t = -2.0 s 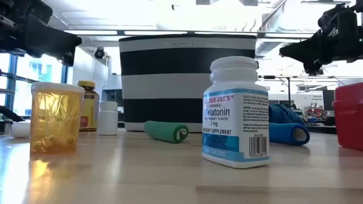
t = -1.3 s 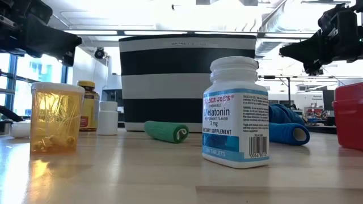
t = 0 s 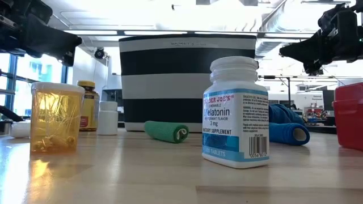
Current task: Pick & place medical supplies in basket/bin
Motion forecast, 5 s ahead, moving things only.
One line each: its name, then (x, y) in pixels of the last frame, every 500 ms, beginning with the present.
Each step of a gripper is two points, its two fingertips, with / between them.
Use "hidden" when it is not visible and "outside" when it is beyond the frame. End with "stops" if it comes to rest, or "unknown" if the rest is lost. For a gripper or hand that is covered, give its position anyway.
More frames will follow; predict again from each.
robot's left gripper: (81, 42)/(75, 38) (84, 32)/(77, 26) (101, 3)/outside outside outside outside outside outside outside (90, 31)/(92, 26) (71, 25)/(74, 22)
robot's right gripper: (280, 51)/(280, 51) (280, 52)/(280, 52) (280, 51)/(280, 51) (280, 37)/(280, 37) outside outside outside (233, 58)/(233, 58) (224, 72)/(224, 72) (222, 53)/(222, 53) outside

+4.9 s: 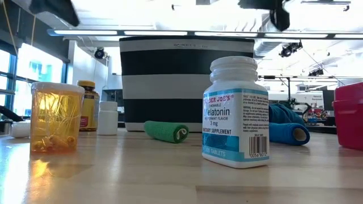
amber supplement bottle with yellow cap: (87, 106) (87, 106) (87, 106) (87, 106) (88, 106) (89, 106) (89, 106) (87, 102) (85, 78) (110, 35) (141, 26)
robot's left gripper: (77, 27)/(80, 24) (71, 40)/(83, 34) (80, 66)/(86, 63) (87, 81)/(92, 75) (83, 89)/(88, 87) (88, 89)/(93, 86) (91, 88)/(95, 86) (87, 87)/(91, 84) (86, 63)/(90, 59) (99, 8)/(105, 5) (132, 13)/(137, 8)
robot's right gripper: (238, 3)/(238, 6) outside outside outside outside outside outside outside stops

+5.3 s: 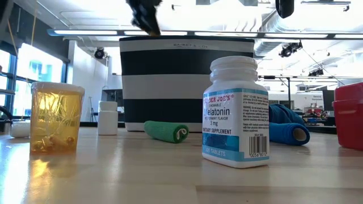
robot's left gripper: (156, 38)/(160, 35) (156, 84)/(159, 84) (154, 88)/(157, 90) (151, 91)/(154, 95) (148, 90)/(152, 95) (150, 86)/(153, 90) (144, 81)/(150, 87) (152, 50)/(157, 52) (135, 13)/(143, 6) (116, 11)/(125, 3) (99, 67)/(115, 62)

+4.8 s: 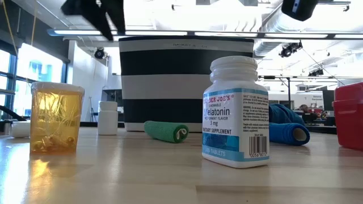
small white pill bottle: (108, 118) (108, 118) (108, 118) (108, 118) (108, 118) (108, 118) (109, 118) (109, 118) (109, 117) (115, 108) (179, 8)
robot's left gripper: (112, 44)/(125, 36) (104, 76)/(124, 70) (102, 88)/(122, 89) (107, 93)/(122, 95) (107, 97)/(121, 98) (107, 105)/(121, 106) (101, 109)/(112, 111) (104, 110)/(115, 111) (105, 110)/(115, 111) (111, 100)/(121, 98) (171, 7)/outside

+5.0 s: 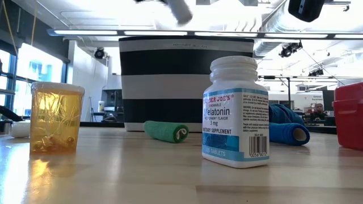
small white pill bottle: (179, 8) (174, 36) hidden hidden hidden hidden hidden hidden hidden hidden hidden
robot's left gripper: (171, 7)/outside (168, 30)/(174, 27) (168, 86)/(173, 85) (169, 100)/(171, 102) (167, 103)/(169, 106) (168, 106)/(169, 109) (169, 106)/(170, 109) (167, 105)/(169, 109) (165, 99)/(168, 104) (171, 73)/(177, 76) (170, 47)/(177, 47)
robot's right gripper: outside outside outside/(259, 3) outside/(256, 7) (255, 1)/(257, 9) (256, 2)/(259, 10) (256, 2)/(259, 10) (257, 2)/(259, 9) (257, 1)/(259, 9) (257, 2)/(259, 9) (269, 18)/(271, 25)

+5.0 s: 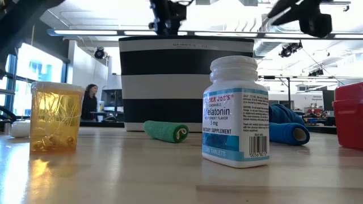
red plastic container: (357, 116) (357, 116) (357, 116) (357, 116) (357, 116) (357, 116) (357, 116) (357, 116) (355, 103) (315, 63) (267, 18)
robot's left gripper: (170, 47)/(177, 47) (163, 13)/(171, 7) outside outside outside outside outside outside outside outside outside
robot's right gripper: (269, 18)/(271, 25) (305, 25)/(308, 34) outside outside outside outside outside outside outside outside outside

